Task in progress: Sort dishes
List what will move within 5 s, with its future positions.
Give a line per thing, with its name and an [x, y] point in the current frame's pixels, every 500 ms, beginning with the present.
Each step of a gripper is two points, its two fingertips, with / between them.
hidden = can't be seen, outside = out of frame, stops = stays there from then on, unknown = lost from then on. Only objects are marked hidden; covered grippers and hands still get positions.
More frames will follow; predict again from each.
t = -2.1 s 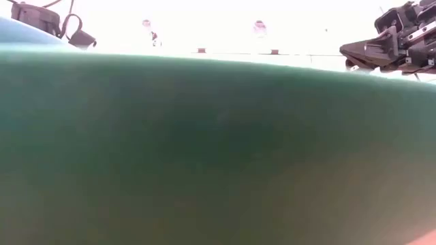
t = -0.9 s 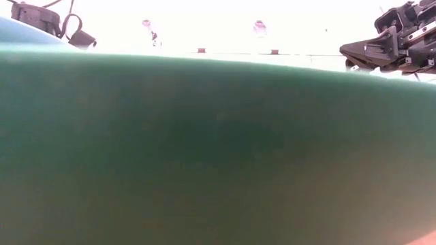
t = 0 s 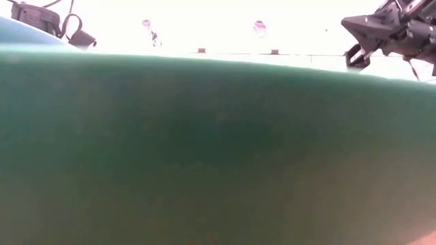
robot's left gripper: [133, 83]/[133, 83] [133, 83]/[133, 83] [134, 53]/[134, 53] [127, 40]/[127, 40] stops
robot's right gripper: [341, 18]/[340, 19] outside outside outside/[327, 0] outside outside outside outside outside outside [374, 3]/[374, 3]

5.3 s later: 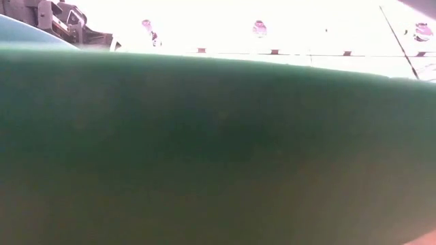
blue plate: [431, 1] hidden hidden hidden hidden [277, 1] [241, 1] [196, 4] [171, 12] [152, 24] [152, 33]
robot's left gripper: [127, 39]/[127, 39] [127, 39]/[127, 39] [123, 20]/[122, 19] [124, 21]/[117, 13] [124, 22]/[115, 12] [124, 22]/[115, 12] [124, 22]/[115, 13] [125, 26]/[117, 17] stops
robot's right gripper: outside outside outside outside outside outside outside outside outside [177, 20]/[177, 20] [177, 27]/[177, 27]

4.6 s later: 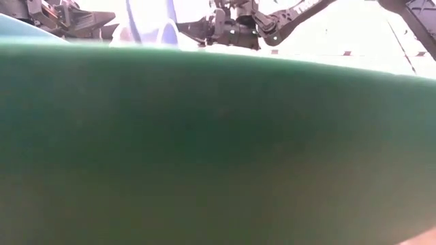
blue plate: [153, 30] [151, 34] [146, 40] [147, 51] [136, 56] stops
robot's right gripper: [176, 25]/[176, 25] [177, 29]/[177, 29] [177, 38]/[177, 38] [178, 42]/[177, 44] [172, 26]/[169, 31] outside [295, 17]/[292, 24] [344, 70]/[342, 75] [360, 141]/[360, 145] [352, 179]/[354, 175] [357, 175]/[357, 174]

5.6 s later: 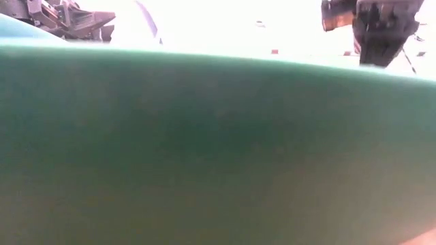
gray plate: [344, 80] [314, 53] [283, 25] [246, 6] [196, 7] [159, 15] [164, 30] [163, 35] [171, 55] [174, 60] [174, 60]
robot's right gripper: [358, 91]/[358, 91] [320, 9]/[320, 9] outside outside outside outside outside outside outside outside outside

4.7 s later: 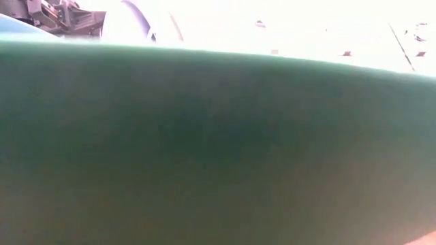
light green plate: hidden hidden hidden hidden [428, 157] [418, 114] [340, 36] [264, 6] [234, 2] [222, 18] [214, 41]
dark green bowl: [191, 148] [191, 148] [191, 148] [191, 148] [164, 157] [150, 160] stops
robot's left gripper: [125, 25]/[117, 16] [125, 25]/[116, 15] [126, 25]/[117, 15] [125, 23]/[116, 13] [125, 23]/[116, 13] [125, 23]/[116, 13] [120, 10]/outside [120, 10]/outside [120, 10]/outside [121, 12]/[111, 1] [122, 14]/[112, 3]
robot's right gripper: outside outside/[376, 9] outside [435, 138]/[404, 134] outside/[429, 167] [411, 104]/[411, 104] outside outside outside outside [212, 23]/[212, 23]

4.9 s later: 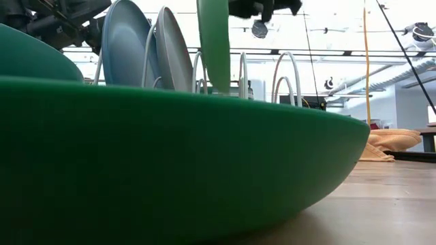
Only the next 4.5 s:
light green plate: [214, 35] [217, 62] [220, 67] [220, 68] [220, 65] stops
robot's right gripper: [211, 8]/[211, 8] [217, 51]/[217, 51] [217, 49]/[213, 48] [218, 22]/[215, 21] [222, 15]/[215, 18] outside outside outside/[178, 5] [157, 3]/[173, 16] [165, 13]/[169, 16]

